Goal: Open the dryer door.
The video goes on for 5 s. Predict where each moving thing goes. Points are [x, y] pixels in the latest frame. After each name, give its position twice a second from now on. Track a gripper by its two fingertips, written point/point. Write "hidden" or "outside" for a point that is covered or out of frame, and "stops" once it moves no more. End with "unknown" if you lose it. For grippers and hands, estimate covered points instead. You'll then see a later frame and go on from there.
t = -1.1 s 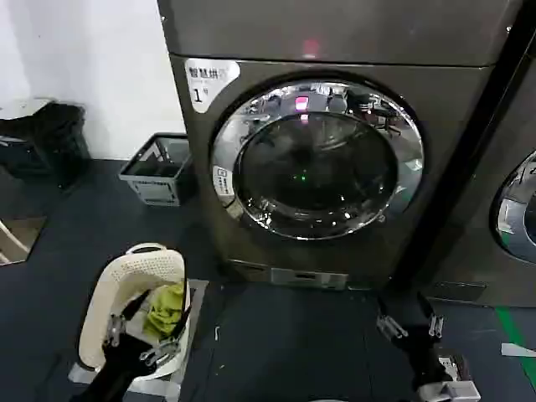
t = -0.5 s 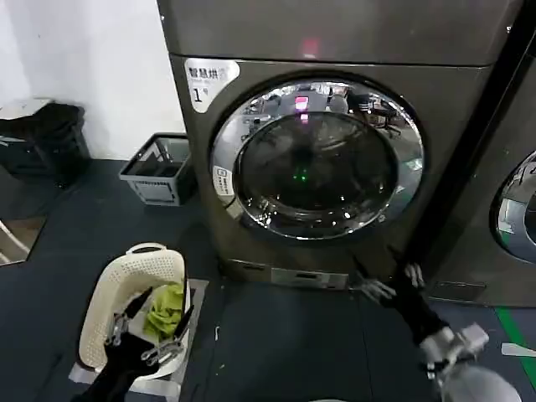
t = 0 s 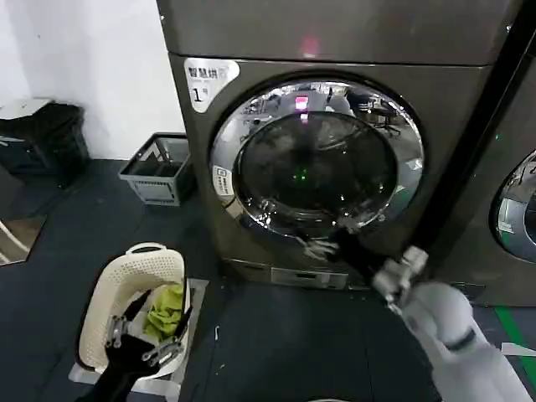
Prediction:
round glass dryer door: [317, 160] [317, 160] [317, 160] [317, 160] [316, 172] [318, 195] [342, 218] [388, 238] [434, 258] [475, 257] [513, 240]
left gripper: [152, 290]/[192, 306] [153, 290]/[195, 307] [151, 289]/[193, 307] [147, 288]/[187, 303] [136, 253]/[171, 268] [147, 219]/[176, 232] [196, 212]/[219, 230] [270, 222]/[291, 247] [344, 233]/[362, 265] [403, 233]/[423, 269] [453, 226]/[475, 265]
right gripper: [295, 229]/[326, 212] [245, 209]/[270, 187] [224, 205]/[248, 183] [210, 202]/[234, 182] [221, 235]/[237, 204] [249, 288]/[252, 243] [274, 321]/[270, 272] outside outside outside outside

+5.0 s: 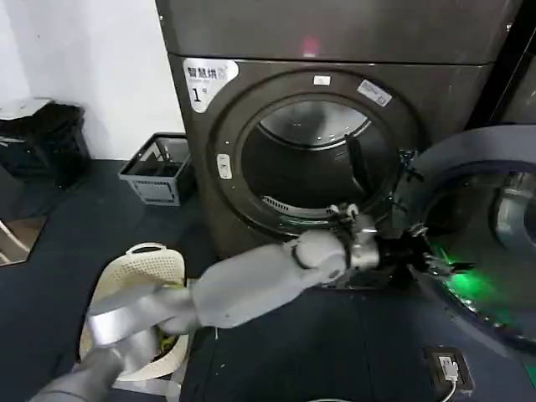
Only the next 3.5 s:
round glass dryer door: [513, 240] [517, 233] stops
left gripper: [453, 226]/[475, 265] [435, 211]/[460, 245] [365, 203]/[388, 236] [252, 223]/[266, 257] [155, 252]/[161, 287] [102, 267]/[98, 305] [89, 271]/[80, 309] [87, 273]/[78, 311]

